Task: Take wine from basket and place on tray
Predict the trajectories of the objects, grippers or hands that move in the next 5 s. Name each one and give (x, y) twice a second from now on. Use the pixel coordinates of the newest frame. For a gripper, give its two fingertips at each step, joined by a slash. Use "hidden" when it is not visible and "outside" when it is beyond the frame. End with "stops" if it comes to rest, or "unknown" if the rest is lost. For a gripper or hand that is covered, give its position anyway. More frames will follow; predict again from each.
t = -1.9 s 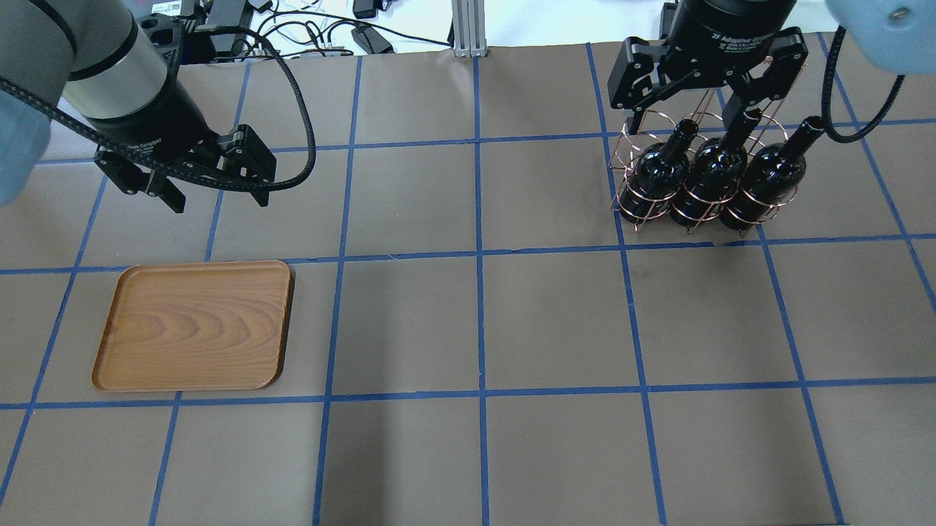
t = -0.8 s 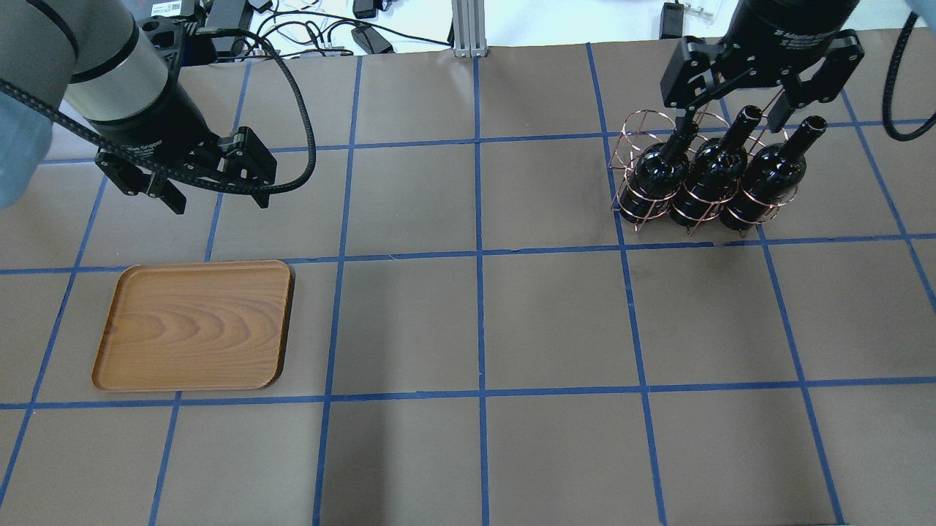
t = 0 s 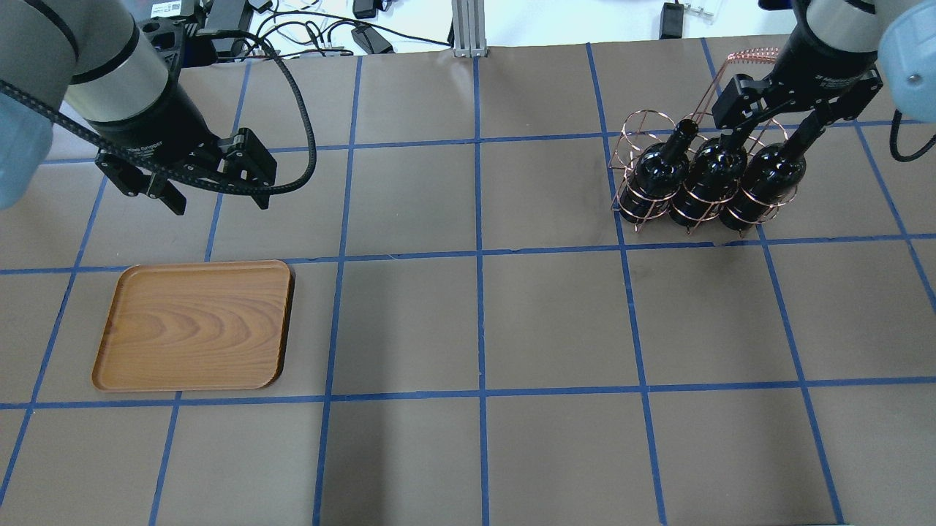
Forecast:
dark wine bottle: (712, 174) (712, 174) (712, 174) (712, 174) (712, 174) (720, 163) (752, 144) (679, 195) (517, 248) (442, 279) (426, 284)
robot's left gripper: (186, 208)/(263, 203) (186, 207)/(263, 202) (186, 206)/(263, 202) (186, 206)/(263, 201) (186, 206)/(263, 202) (186, 207)/(263, 202) (184, 205)/(261, 201) (183, 205)/(260, 200) (179, 203)/(257, 199) (170, 199)/(247, 199) (142, 200)/(221, 197)
robot's right gripper: (722, 138)/(789, 134) (715, 139)/(774, 135) (713, 136)/(767, 134) (716, 138)/(756, 138) (721, 137)/(749, 137) (732, 135)/(755, 135) (791, 98)/(822, 98) (686, 152)/(721, 153) (485, 218)/(512, 221) (426, 249)/(450, 252) (409, 254)/(432, 258)

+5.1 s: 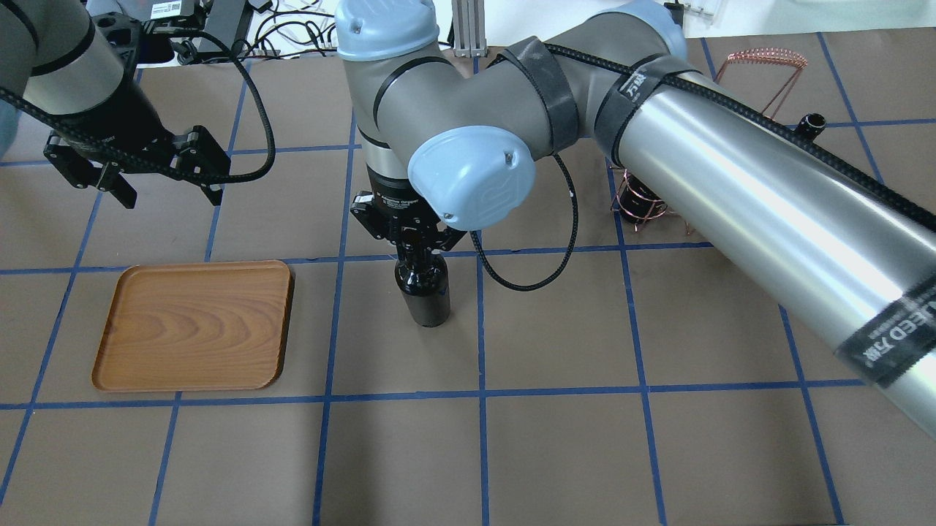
robot's left gripper: (137, 201)/(216, 198) (126, 199)/(207, 198) (130, 199)/(211, 198) (212, 199)/(290, 203) (296, 221)/(372, 224) (356, 238)/(426, 243) (378, 246)/(442, 253) (385, 251)/(441, 258) (393, 254)/(433, 260) (392, 254)/(433, 259) (401, 257)/(423, 260)
robot's right gripper: (408, 254)/(431, 259) (389, 245)/(442, 257) (453, 177)/(524, 180) (611, 139)/(694, 134) (626, 165)/(708, 161) stops

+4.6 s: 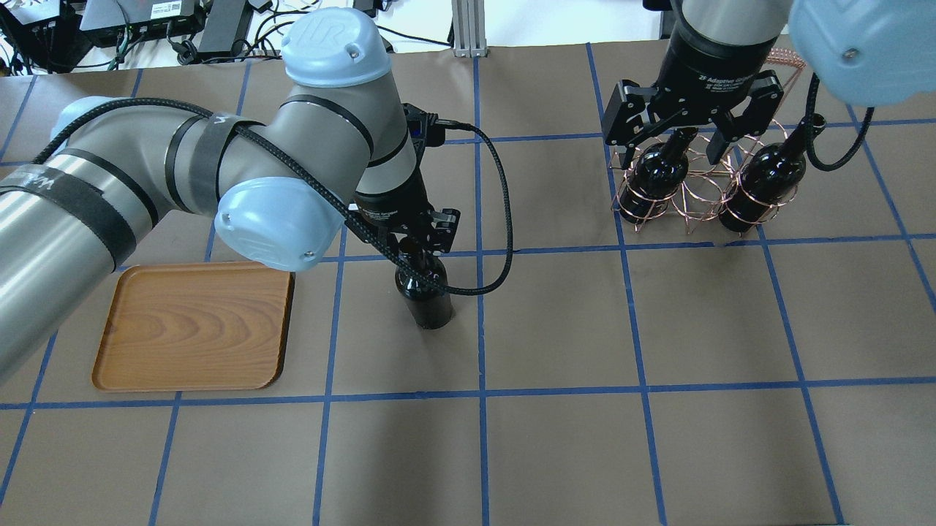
dark wine bottle: (423, 285) (408, 277) (372, 260) (286, 243) (196, 247) (156, 281) (154, 288) (156, 290) (156, 297) stops
robot's left gripper: (392, 254)/(432, 260) (400, 257)/(422, 260) (354, 229)/(376, 234) (253, 196)/(275, 201) (151, 204)/(172, 210) (105, 240)/(125, 245) (101, 247)/(121, 251) (104, 248)/(124, 252) (92, 246)/(127, 253) (59, 223)/(127, 229) (115, 197)/(190, 199)

